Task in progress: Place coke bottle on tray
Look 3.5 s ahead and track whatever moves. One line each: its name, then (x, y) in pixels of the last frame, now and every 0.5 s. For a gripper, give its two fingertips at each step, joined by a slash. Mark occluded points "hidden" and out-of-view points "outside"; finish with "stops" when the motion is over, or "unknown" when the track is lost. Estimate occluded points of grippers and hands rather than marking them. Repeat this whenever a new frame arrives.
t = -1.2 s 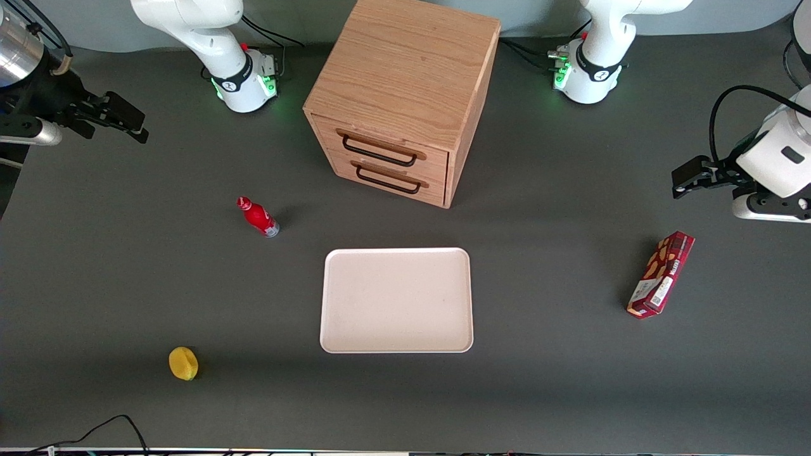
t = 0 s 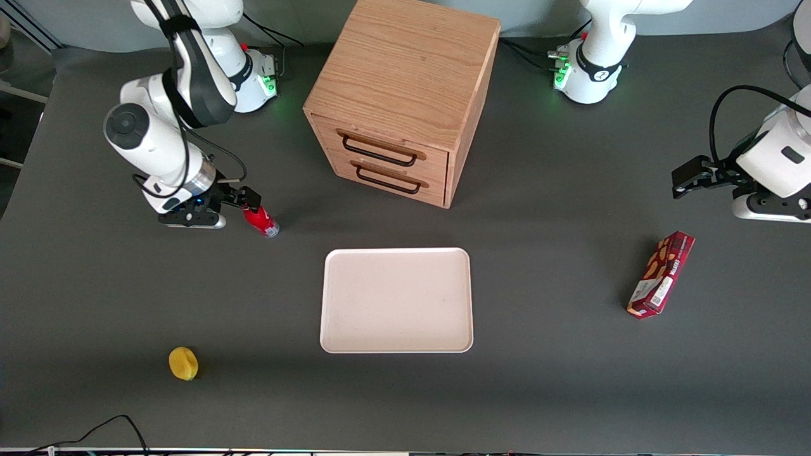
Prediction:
red coke bottle: (258, 218) (258, 218) (261, 218) (256, 215) (250, 228) (314, 294) (330, 318) (331, 321)
gripper: (221, 209)/(256, 210) (239, 209)/(270, 211) (248, 208)/(260, 209) (239, 203)/(251, 203) (215, 206)/(230, 207) (299, 290)/(312, 294) (317, 312)/(330, 317) (291, 282)/(330, 297)

